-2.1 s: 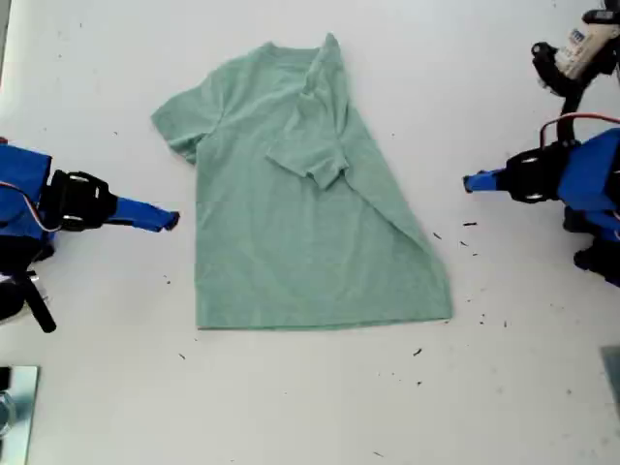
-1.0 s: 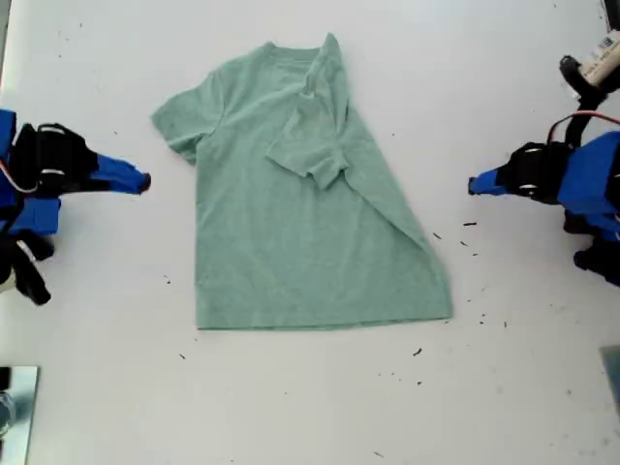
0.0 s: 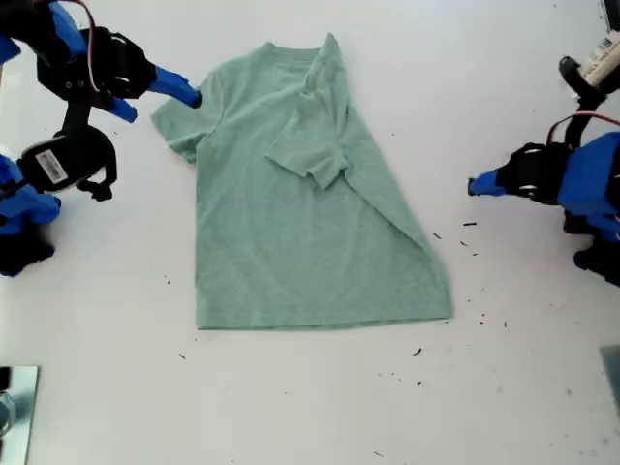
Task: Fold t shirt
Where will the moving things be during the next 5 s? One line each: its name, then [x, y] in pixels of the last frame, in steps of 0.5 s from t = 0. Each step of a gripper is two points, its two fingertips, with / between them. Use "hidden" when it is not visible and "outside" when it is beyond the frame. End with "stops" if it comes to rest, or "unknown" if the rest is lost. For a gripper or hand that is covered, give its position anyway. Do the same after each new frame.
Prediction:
green t-shirt: [295, 198] [293, 197] [282, 194] [277, 186] [289, 194] [294, 196] stops
robot's left gripper: [150, 113]/[195, 107] [165, 119]/[204, 114] [177, 120]/[179, 120] [180, 76]/[181, 76] [282, 105]/[285, 105] [282, 72]/[316, 72] [169, 121]/[174, 120] [166, 168]/[166, 168] stops
robot's right gripper: [477, 189]/[475, 189] [477, 190]/[475, 190] [476, 193]/[474, 192] [476, 193]/[474, 192] [476, 193]/[474, 192] [476, 193]/[474, 192] [476, 193]/[474, 192] [474, 187]/[471, 187] [436, 172]/[413, 185] [416, 213]/[386, 232] [415, 233]/[398, 243]

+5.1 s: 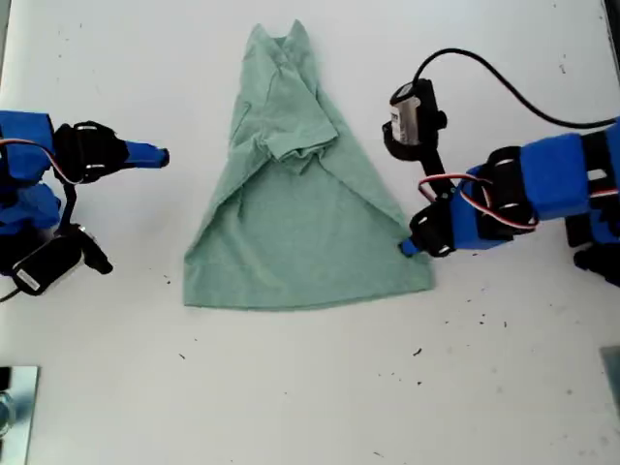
green t-shirt: [299, 196] [307, 197] [306, 198] [300, 197] [300, 197] [300, 197] [300, 197] [300, 197] [288, 195] [285, 190] [295, 179]
robot's left gripper: [167, 164]/[167, 164] [167, 164]/[167, 164] [167, 164]/[167, 164] [167, 164]/[167, 164] [167, 163]/[167, 163] [168, 196]/[168, 196] [184, 235]/[188, 236] [210, 257]/[244, 267] [208, 269]/[210, 269] [217, 256]/[218, 256] [345, 273]/[370, 295]
robot's right gripper: [416, 233]/[407, 238] [434, 226]/[434, 226] [369, 231]/[369, 231] [294, 250]/[271, 274] [387, 189]/[378, 196] [481, 179]/[478, 180] [481, 175]/[478, 176] [479, 175]/[476, 175] [476, 168]/[474, 168] stops

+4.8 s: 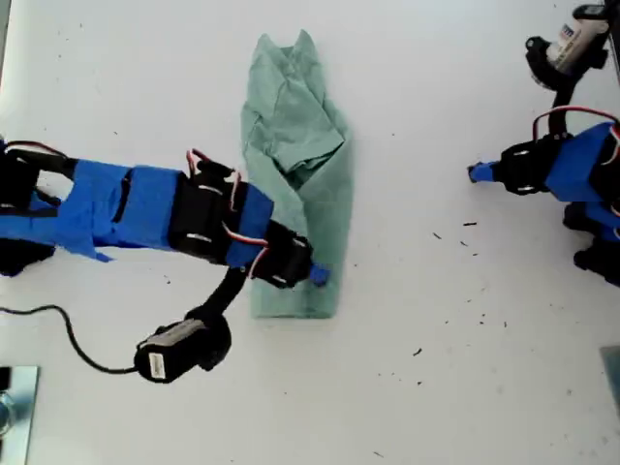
robot's left gripper: [301, 270]/[311, 277] [332, 252]/[357, 274] [187, 179]/[195, 179] [190, 190]/[190, 190] [240, 247]/[274, 264] [259, 265]/[296, 284] [273, 272]/[274, 273] [283, 296]/[284, 297] [285, 294]/[286, 294] [293, 256]/[294, 257] [294, 257]/[295, 257]
robot's right gripper: [476, 168]/[474, 168] [477, 168]/[475, 169] [477, 168]/[475, 169] [467, 188]/[465, 189] [363, 226]/[331, 247] [345, 254]/[312, 272] [339, 271]/[333, 274] [332, 300]/[329, 303] [336, 280]/[303, 307] [353, 265]/[314, 288] [356, 266]/[324, 285]

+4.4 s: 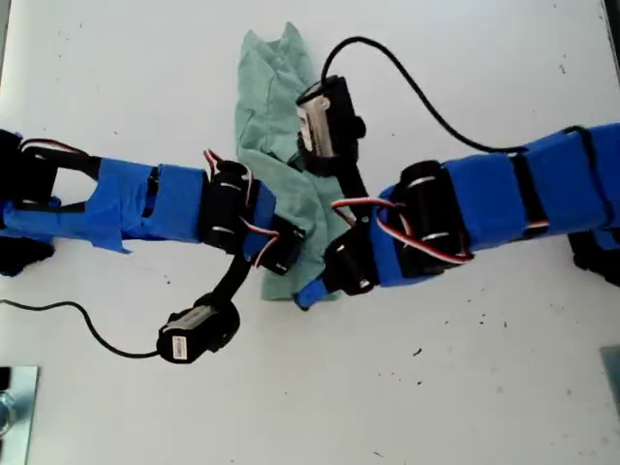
green t-shirt: [292, 169] [292, 168] [292, 168] [292, 169] [292, 177] [291, 184] [287, 210] [280, 208] [276, 166] [272, 156] [269, 145]
robot's left gripper: [293, 259]/[294, 259] [294, 257]/[295, 257] [295, 257]/[296, 257] [295, 257]/[296, 257] [296, 257]/[297, 257] [296, 259]/[297, 259] [268, 326]/[269, 327] [271, 319]/[272, 320] [259, 149]/[277, 146] [171, 98]/[192, 76] [165, 170]/[171, 164]
robot's right gripper: [351, 262]/[311, 286] [358, 266]/[324, 286] [349, 259]/[314, 280] [346, 254]/[312, 275] [345, 262]/[336, 268] [338, 267]/[336, 269] [336, 322]/[334, 325] [317, 295]/[315, 297] [263, 92]/[241, 101] [364, 12]/[342, 3] [452, 122]/[438, 122]

